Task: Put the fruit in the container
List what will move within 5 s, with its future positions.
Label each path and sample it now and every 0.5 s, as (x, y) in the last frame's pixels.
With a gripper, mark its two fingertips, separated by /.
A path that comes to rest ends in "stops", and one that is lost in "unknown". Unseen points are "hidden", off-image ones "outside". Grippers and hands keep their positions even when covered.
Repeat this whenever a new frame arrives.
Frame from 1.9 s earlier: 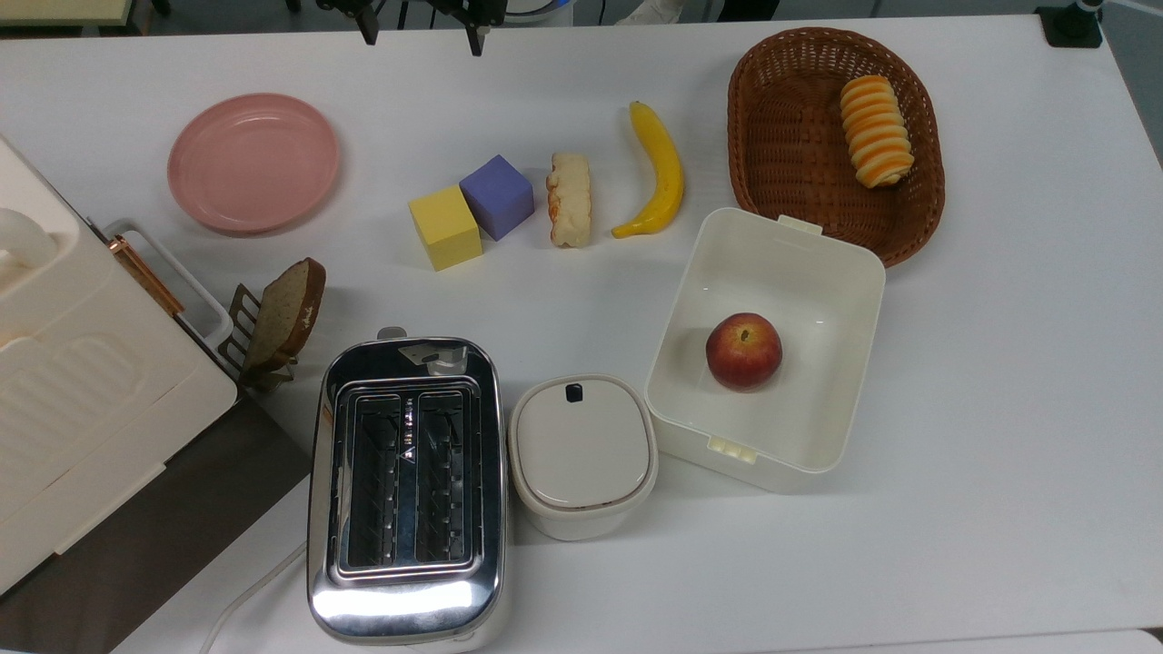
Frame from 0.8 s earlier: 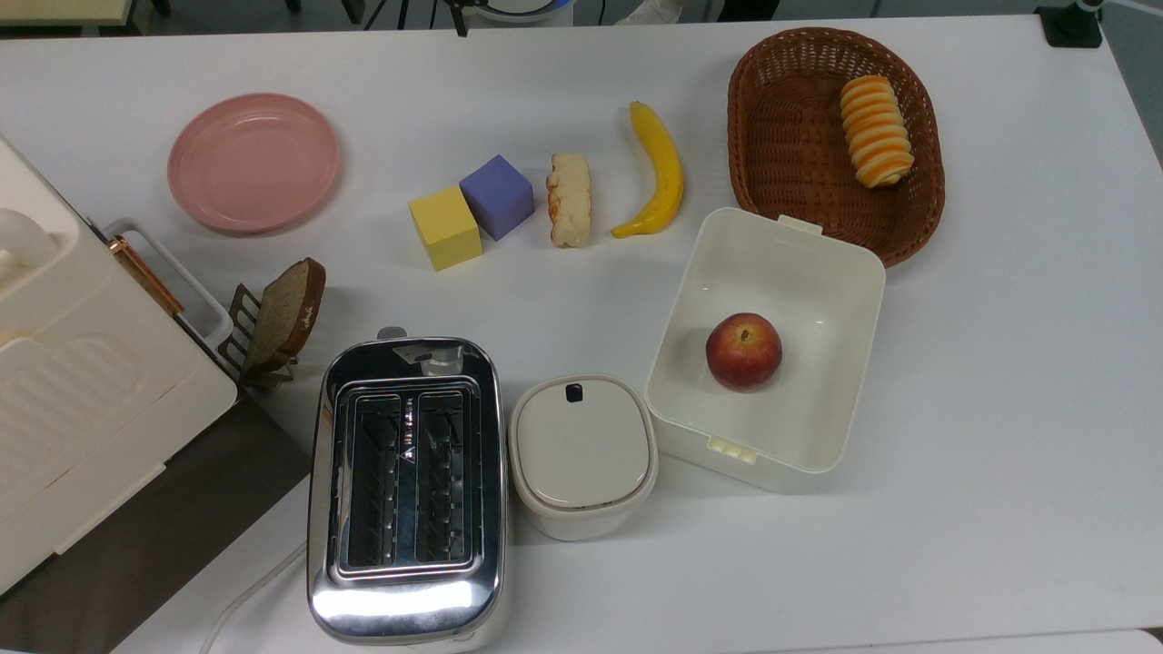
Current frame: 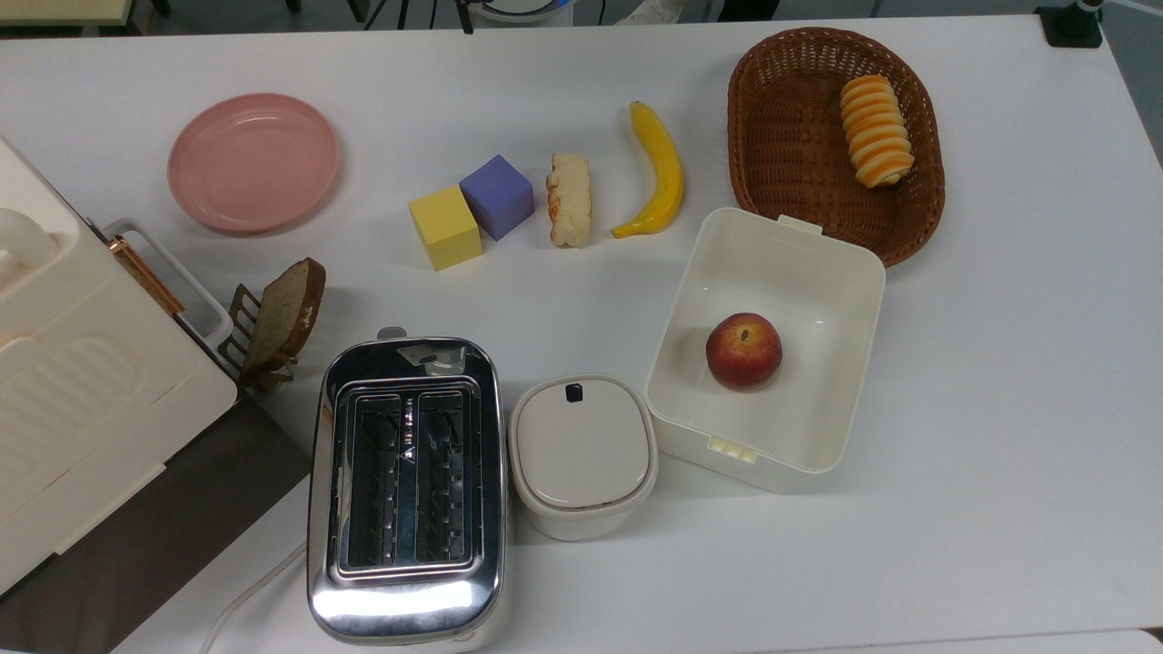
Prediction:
yellow banana: (661, 174) (661, 174) (661, 174) (661, 174) (661, 174) (662, 175) (665, 176) (649, 173) (671, 160) (692, 188) (676, 278)
brown wicker basket: (836, 147) (836, 147) (836, 147) (836, 147) (836, 147) (851, 140) (845, 126) (865, 143) stops
striped bread roll: (876, 131) (876, 131) (876, 131) (876, 131) (876, 131) (883, 112) (854, 92) (805, 120) stops
gripper: (368, 15)/(466, 25) (402, 36)/(497, 44) (425, 100)/(512, 102) (550, 98)/(631, 91) (619, 126)/(693, 119) (647, 194)/(716, 192) (663, 195)/(688, 194) (643, 191)/(670, 192) (666, 133)/(698, 133) (693, 194)/(727, 202) (675, 249)/(721, 277)

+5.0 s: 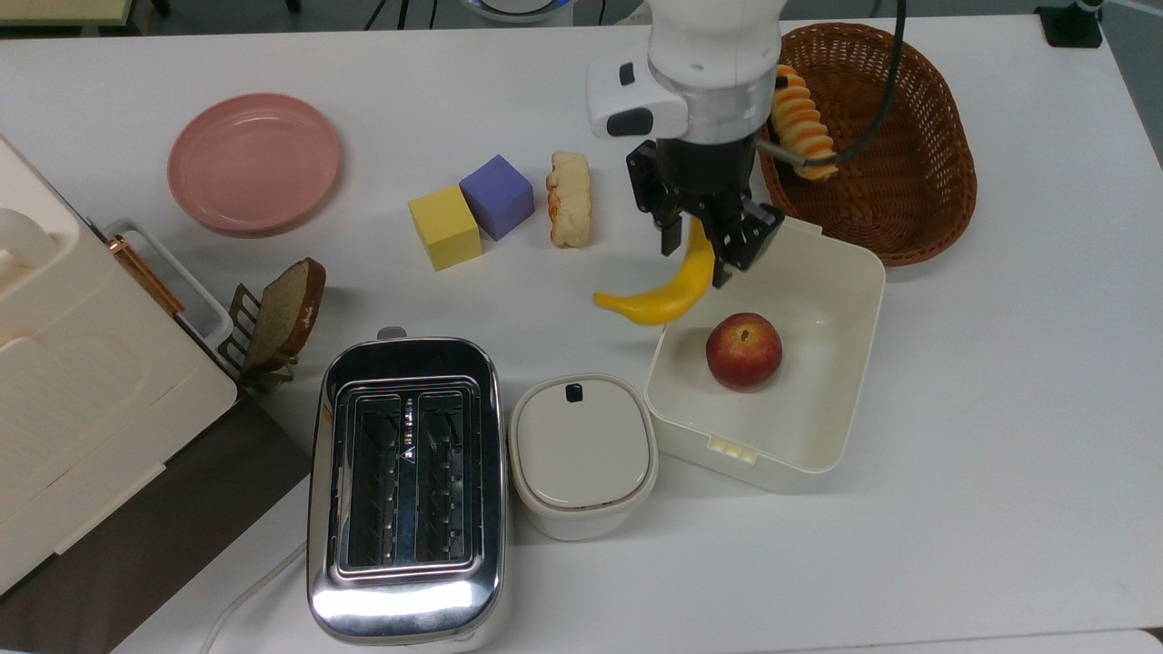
yellow banana: (678, 278) (593, 266) (576, 274) (578, 278) (578, 278) (578, 278) (578, 278) (578, 278) (578, 278) (588, 285) (598, 297)
gripper: (676, 249)/(720, 276) (662, 237)/(737, 286) (644, 189)/(728, 232) (588, 119)/(673, 161) (533, 113)/(617, 154) (493, 160)/(585, 161) (471, 227)/(548, 196) (471, 286)/(533, 248) (507, 289)/(559, 250) (551, 280)/(578, 259) (555, 289)/(575, 276)

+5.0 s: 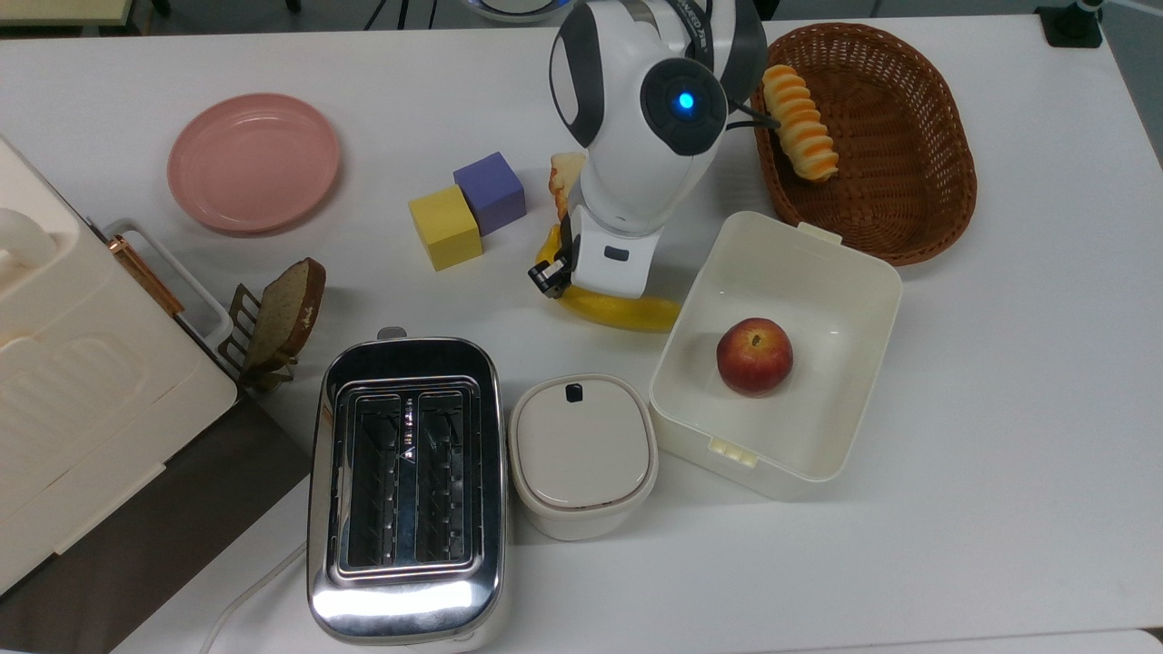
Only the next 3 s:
yellow banana: (598, 298) (606, 240) (650, 244) (710, 299) (714, 348) (705, 363) (705, 363)
gripper: (555, 289)/(575, 276) (531, 220)/(552, 202) (589, 219)/(619, 210) (673, 243)/(706, 247) (691, 253)/(782, 275) (639, 197)/(732, 213) (476, 60)/(575, 77)

